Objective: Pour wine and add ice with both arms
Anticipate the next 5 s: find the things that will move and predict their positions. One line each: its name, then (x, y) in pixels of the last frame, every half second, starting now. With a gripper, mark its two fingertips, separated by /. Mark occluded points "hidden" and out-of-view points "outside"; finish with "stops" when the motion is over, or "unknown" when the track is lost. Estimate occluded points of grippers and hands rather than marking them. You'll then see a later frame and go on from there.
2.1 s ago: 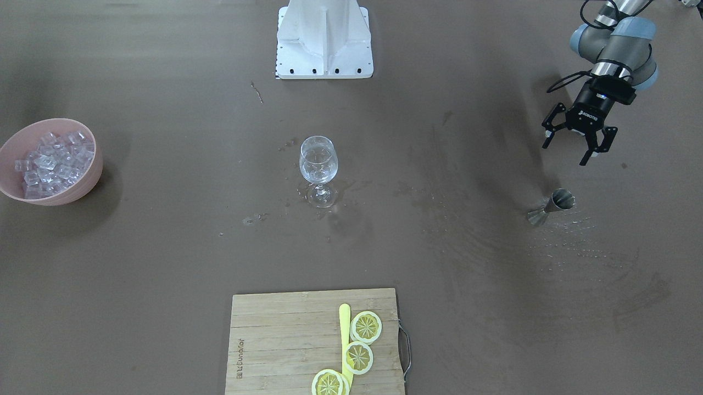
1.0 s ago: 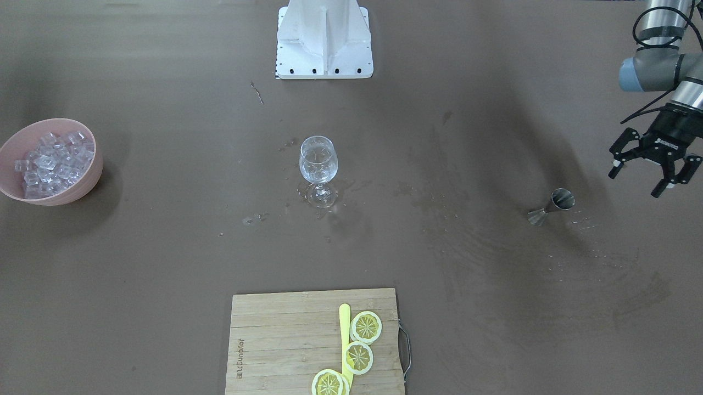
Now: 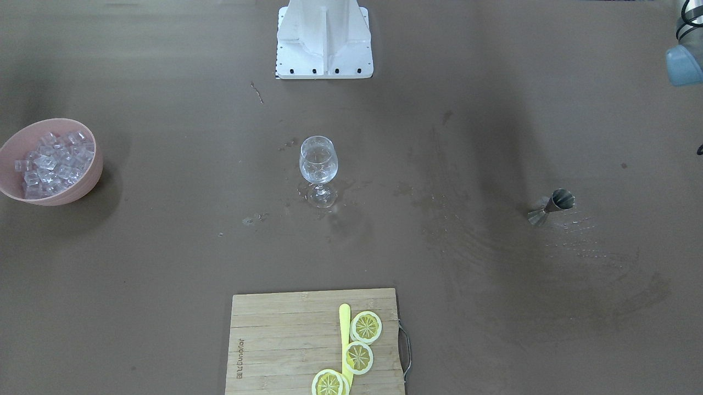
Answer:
robot's right gripper: outside outside outside outside outside outside (30, 147)/outside (56, 171)/(13, 165) (59, 177)/(21, 172) (62, 169)/(28, 166) (59, 163)/(37, 161)

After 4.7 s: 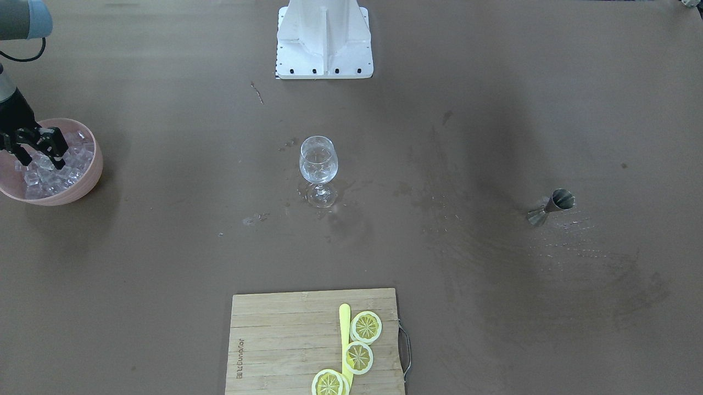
clear ice cube: (47, 163) (47, 163) (47, 163) (47, 163) (47, 163) (47, 163) (51, 162) (59, 158) (66, 155) (107, 156) (161, 154)
robot's right gripper: (62, 168)/(30, 164) (54, 160)/(45, 159) (51, 157)/(51, 157) (58, 158)/(46, 157) (64, 160)/(31, 157) (62, 162)/(34, 159) (59, 163)/(46, 162) (62, 161)/(50, 161) (73, 152)/(61, 154) (114, 156)/(101, 159) (179, 151)/(165, 152)

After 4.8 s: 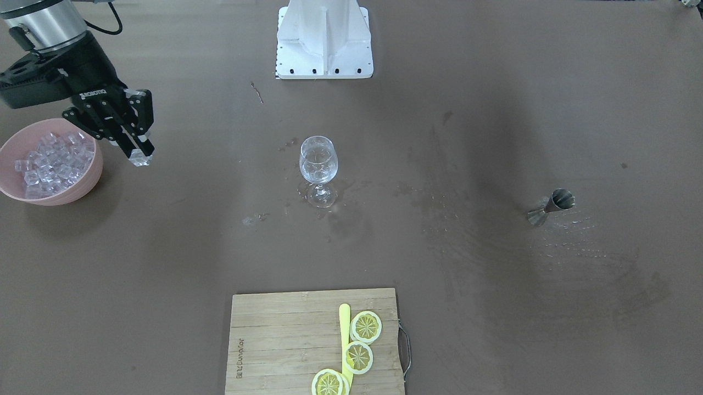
clear ice cube: (138, 158) (198, 147) (255, 137) (279, 139) (304, 140) (314, 141) (314, 143) (313, 144) (316, 158) (319, 169) (319, 169)
robot's right gripper: (151, 155)/(138, 157) (216, 142)/(202, 142) (270, 138)/(257, 137) (312, 144)/(299, 142) (322, 142)/(309, 141) (325, 141)/(312, 140) (330, 145)/(317, 143) (323, 147)/(310, 145) (324, 146)/(308, 144) (339, 138)/(291, 132) (288, 151)/(234, 145)

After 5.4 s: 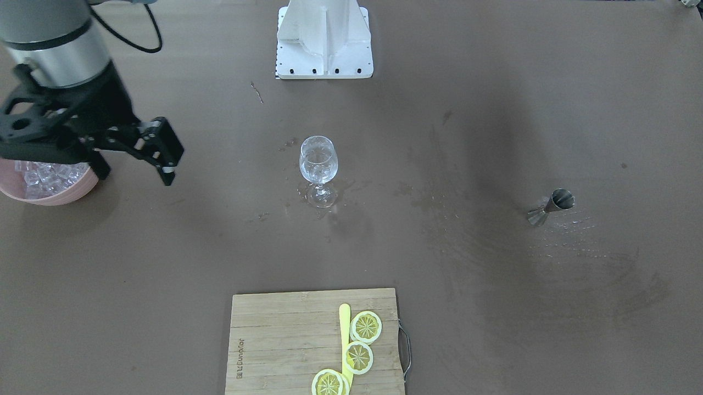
robot's right gripper: (171, 182)/(111, 177) outside outside outside outside outside outside stops

